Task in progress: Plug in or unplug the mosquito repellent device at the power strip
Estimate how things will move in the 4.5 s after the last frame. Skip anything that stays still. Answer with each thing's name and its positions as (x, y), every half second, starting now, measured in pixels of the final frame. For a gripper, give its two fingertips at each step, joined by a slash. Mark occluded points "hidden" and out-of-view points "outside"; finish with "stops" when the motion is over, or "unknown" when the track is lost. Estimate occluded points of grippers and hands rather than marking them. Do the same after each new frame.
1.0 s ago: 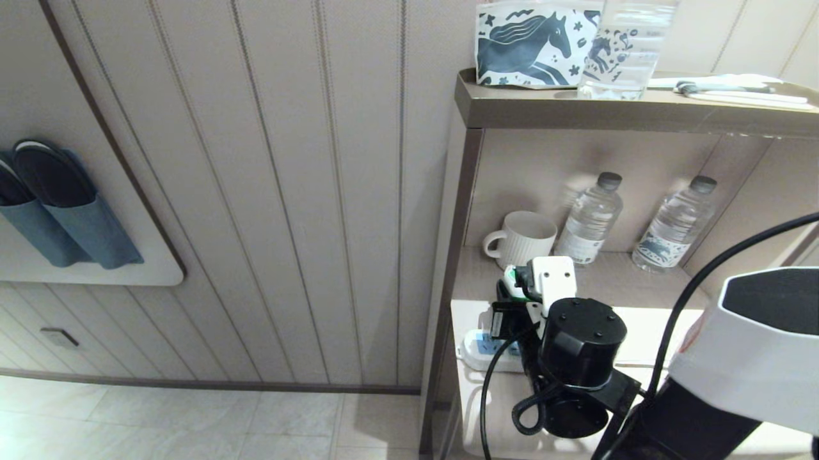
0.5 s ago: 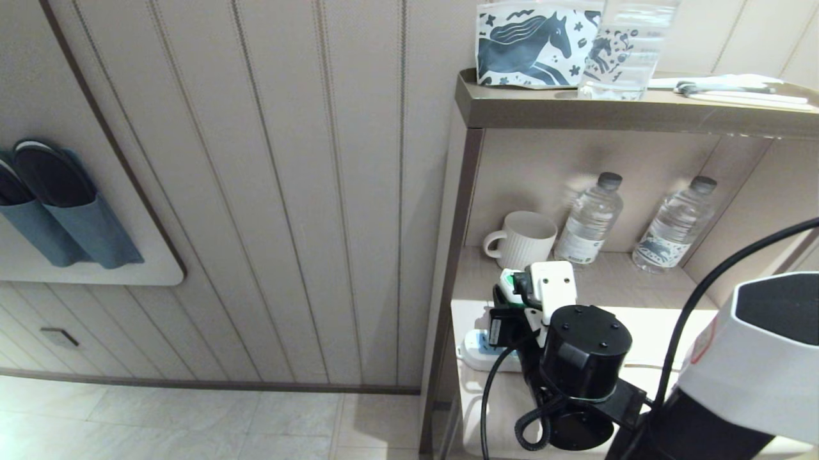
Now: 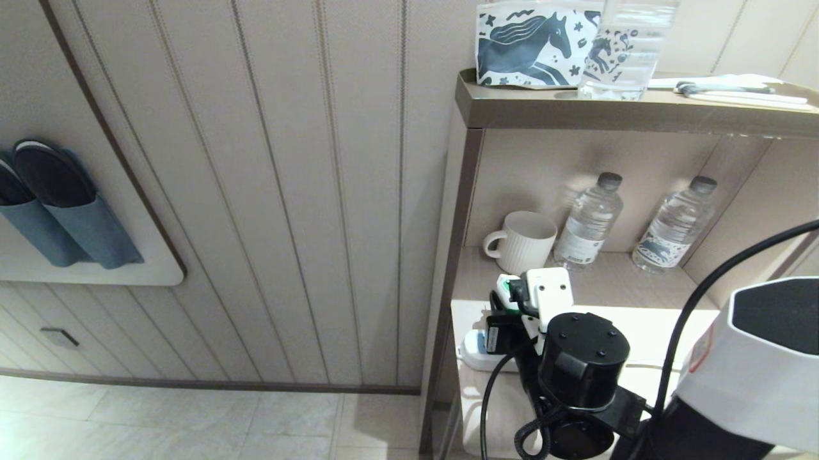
robot's right gripper: (493, 293)/(529, 291) (492, 295)/(528, 293) (494, 295)/(531, 293) (498, 297)/(534, 296) (499, 299)/(549, 298) (495, 299)/(560, 298) (551, 251)/(619, 248) (812, 252)/(817, 251) outside outside

